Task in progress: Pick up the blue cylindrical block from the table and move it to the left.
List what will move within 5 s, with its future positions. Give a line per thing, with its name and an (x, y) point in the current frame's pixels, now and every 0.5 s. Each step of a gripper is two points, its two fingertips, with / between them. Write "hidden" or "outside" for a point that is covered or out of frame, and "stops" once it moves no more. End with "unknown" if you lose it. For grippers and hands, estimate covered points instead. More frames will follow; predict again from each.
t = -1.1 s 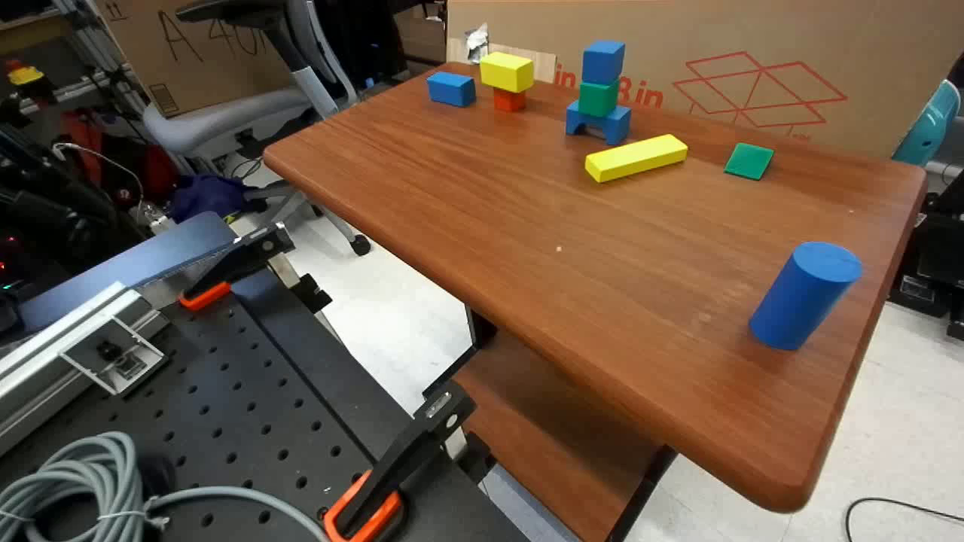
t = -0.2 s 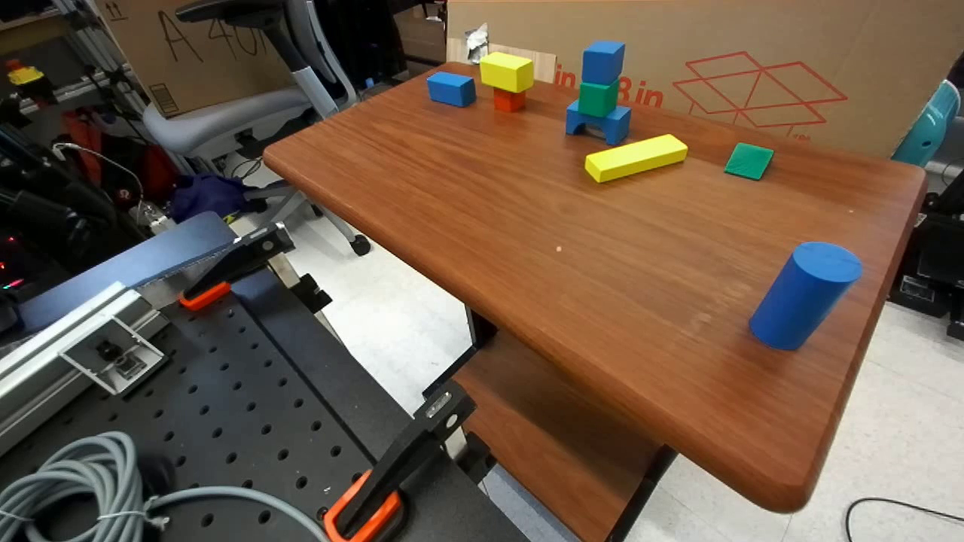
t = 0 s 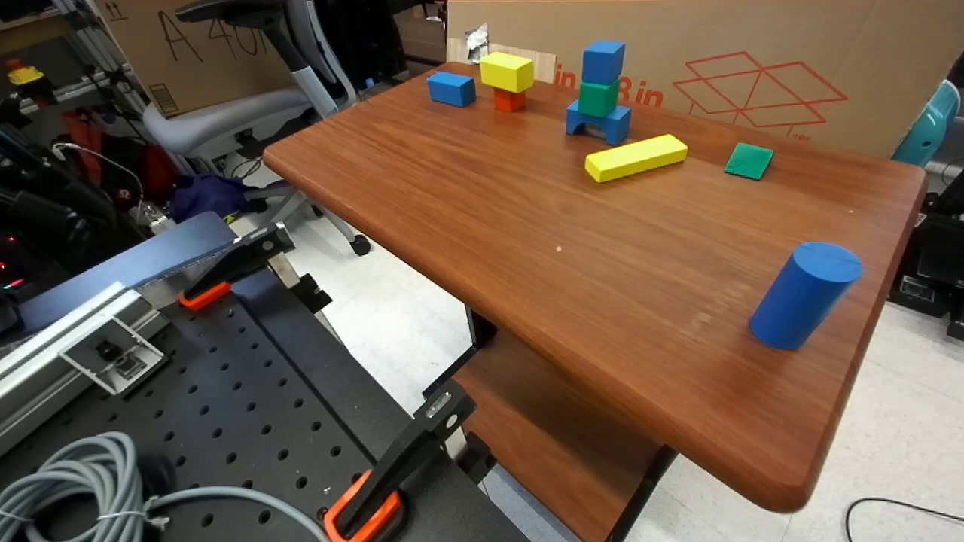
blue cylindrical block: (803, 297) (803, 297) (803, 297) (803, 297) (803, 297) (803, 297) (803, 297) (803, 297) (794, 246) (759, 166) (650, 145)
gripper: outside outside outside/(560, 28) (838, 308)/(590, 202) (844, 369)/(625, 267) (892, 383)/(665, 294) (877, 369)/(680, 292) (872, 361)/(722, 302) (813, 288)/(753, 267) (807, 169)/(746, 152) (671, 87)/(625, 77)

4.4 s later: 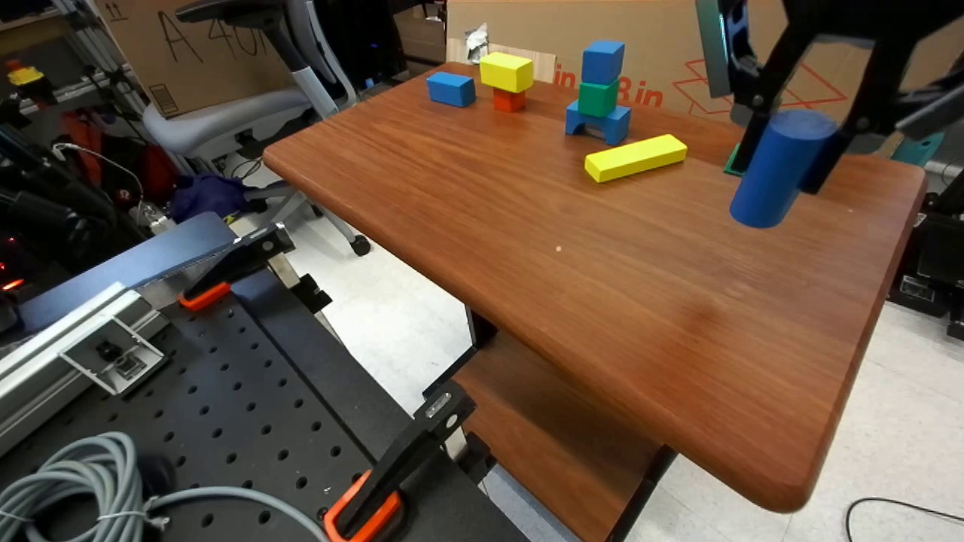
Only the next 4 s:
blue cylindrical block: (780, 170) (672, 150) (563, 129) (459, 114) (429, 152) (431, 170) (432, 184) stops
gripper: (810, 189)/(750, 171) (705, 100)/(656, 89) (556, 67)/(520, 59) (480, 124)/(448, 116) (450, 160)/(420, 152) (451, 176)/(420, 170) (460, 190)/(415, 182) (530, 115)/(428, 108) outside

